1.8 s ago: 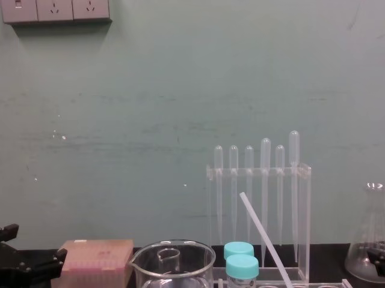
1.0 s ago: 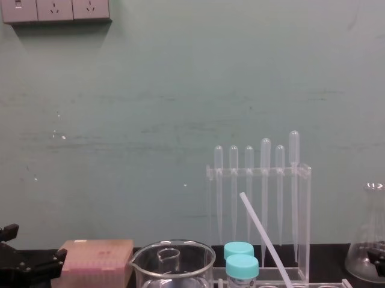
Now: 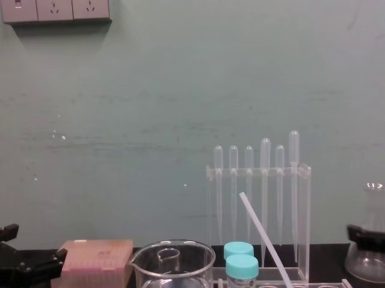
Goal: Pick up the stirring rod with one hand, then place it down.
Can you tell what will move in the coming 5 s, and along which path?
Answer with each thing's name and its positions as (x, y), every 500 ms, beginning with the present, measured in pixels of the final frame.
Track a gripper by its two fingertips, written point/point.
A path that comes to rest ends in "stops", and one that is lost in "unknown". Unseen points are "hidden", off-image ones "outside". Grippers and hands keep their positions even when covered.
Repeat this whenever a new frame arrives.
white stirring rod: (280, 268) (280, 268) (280, 268) (280, 268) (280, 268) (280, 268) (280, 266) (288, 234) (301, 133) (308, 95) (309, 102)
right black gripper: (350, 232)/(384, 216) (295, 229)/(331, 214) (241, 225)/(277, 212) (226, 226)/(263, 213) (229, 225)/(257, 215) (238, 222)/(250, 217) (244, 218)/(248, 217) (262, 179)/(266, 178) (285, 77)/(290, 78) (295, 39)/(300, 40) (294, 47)/(299, 47)

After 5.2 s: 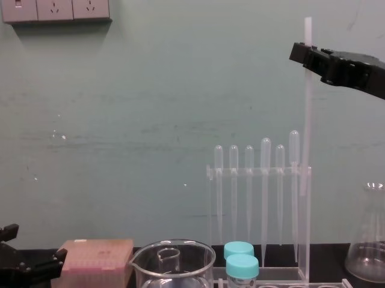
white stirring rod: (308, 107) (307, 112) (307, 114) (307, 119) (304, 131) (306, 185) (303, 210) (300, 235) (297, 260) (291, 263) (285, 266)
right black gripper: (293, 52)/(298, 52) (292, 57)/(297, 57) (291, 59)/(296, 59) (292, 65)/(297, 64) (289, 75)/(294, 74) (286, 130)/(291, 127) (281, 155)/(287, 152) (276, 181)/(282, 178) (271, 207)/(277, 203) (296, 216)/(313, 207) (320, 225)/(349, 212)

